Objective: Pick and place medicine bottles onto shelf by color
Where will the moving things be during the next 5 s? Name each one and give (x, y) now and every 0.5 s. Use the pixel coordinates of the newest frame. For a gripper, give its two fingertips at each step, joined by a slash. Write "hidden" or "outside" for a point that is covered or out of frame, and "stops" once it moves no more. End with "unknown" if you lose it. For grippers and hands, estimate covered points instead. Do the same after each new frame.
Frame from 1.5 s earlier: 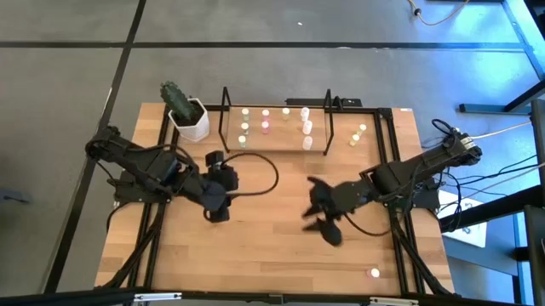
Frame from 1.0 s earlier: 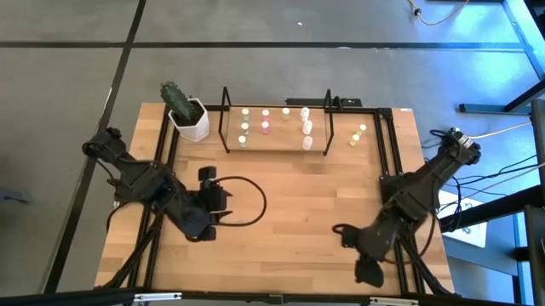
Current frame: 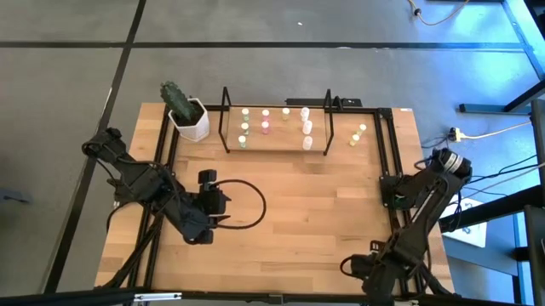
robot's left gripper: (230, 201)/(230, 216) (230, 201)/(230, 215) (232, 219)/(227, 233) stops
robot's right gripper: (375, 291)/(375, 277) (377, 284)/(377, 270) (375, 283)/(375, 269) (372, 281)/(372, 268) (367, 289)/(366, 275) (365, 287)/(365, 273) (359, 275)/(362, 260) (364, 285)/(366, 264) (378, 285)/(378, 267) (374, 280)/(375, 263) (371, 280)/(371, 265)

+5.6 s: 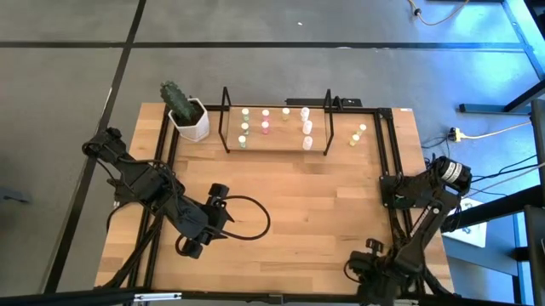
robot's left gripper: (233, 222)/(227, 237) (233, 222)/(227, 237) (234, 222)/(227, 235) (243, 193)/(242, 208) (244, 192)/(243, 207) (244, 192)/(243, 207) (244, 192)/(243, 207) (244, 192)/(243, 207) (244, 192)/(243, 207) (244, 195)/(243, 209) (267, 201)/(267, 214)
robot's right gripper: (357, 275)/(359, 269) (323, 257)/(324, 251) (293, 220)/(294, 214) (285, 211)/(286, 205) (286, 211)/(287, 205) (287, 209)/(289, 204) (286, 211)/(289, 201) (286, 210)/(289, 200) (282, 208)/(285, 197) (292, 202)/(296, 190) (302, 225)/(304, 209)

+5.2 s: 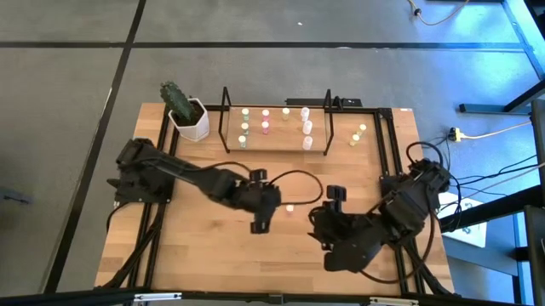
robot's left gripper: (274, 197)/(274, 210) (287, 203)/(286, 215) (287, 203)/(287, 215) (288, 202)/(287, 214) (287, 202)/(287, 214) (287, 202)/(288, 213) (287, 201)/(288, 212) (287, 200)/(288, 212) (288, 197)/(289, 213) stops
robot's right gripper: (309, 233)/(310, 216) (313, 238)/(311, 221) (311, 230)/(312, 214) (331, 204)/(334, 188) (339, 201)/(343, 187) (343, 196)/(346, 183) stops

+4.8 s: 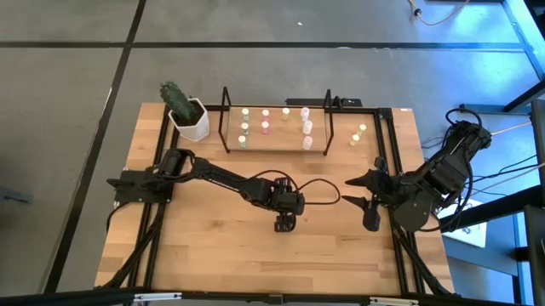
robot's left gripper: (292, 199)/(292, 215) (291, 200)/(291, 215) (291, 202)/(292, 211) (290, 204)/(290, 209) (290, 197)/(290, 203) (279, 171)/(280, 176) (268, 145)/(271, 149) (266, 138)/(269, 142) stops
robot's right gripper: (342, 197)/(346, 183) (344, 203)/(346, 190) (348, 214)/(348, 200) (348, 214)/(348, 200) (347, 214)/(348, 200) (347, 214)/(347, 201) (343, 204)/(345, 190) (335, 171)/(342, 160) (332, 155)/(340, 144) stops

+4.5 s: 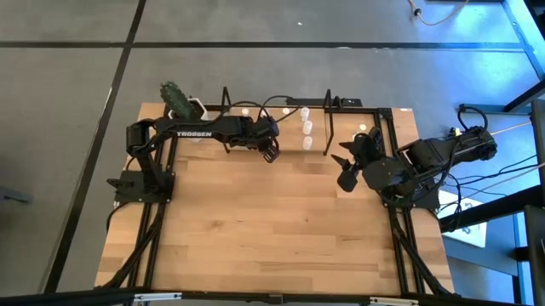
robot's left gripper: (265, 139)/(268, 143) (265, 139)/(269, 142) (264, 140)/(268, 142) (262, 140)/(266, 142) (262, 142)/(266, 143) (261, 141)/(266, 143) (259, 140)/(267, 142) (258, 137)/(267, 139) (261, 133)/(270, 136) (265, 121)/(274, 125) (255, 147)/(262, 153)

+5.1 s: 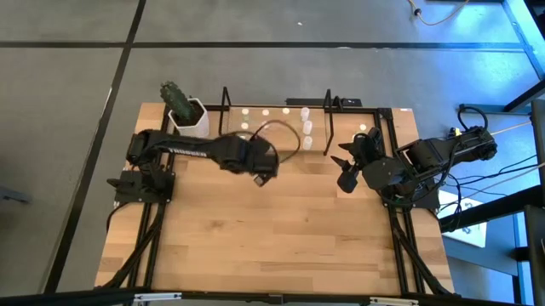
robot's left gripper: (250, 154)/(255, 160) (250, 174)/(251, 175) (258, 161)/(258, 161) (261, 153)/(261, 153) (260, 148)/(260, 148) (262, 145)/(262, 145) (265, 148)/(265, 148) (260, 142)/(260, 142) (260, 143)/(260, 143) (263, 142)/(263, 142) (271, 147)/(271, 147)
robot's right gripper: (331, 157)/(339, 146) (331, 157)/(339, 146) (331, 157)/(339, 146) (332, 156)/(339, 145) (332, 155)/(340, 144) (332, 153)/(340, 142) (331, 151)/(340, 141) (339, 146)/(347, 139) (367, 139)/(379, 136) (359, 144)/(369, 142) (355, 140)/(365, 139)

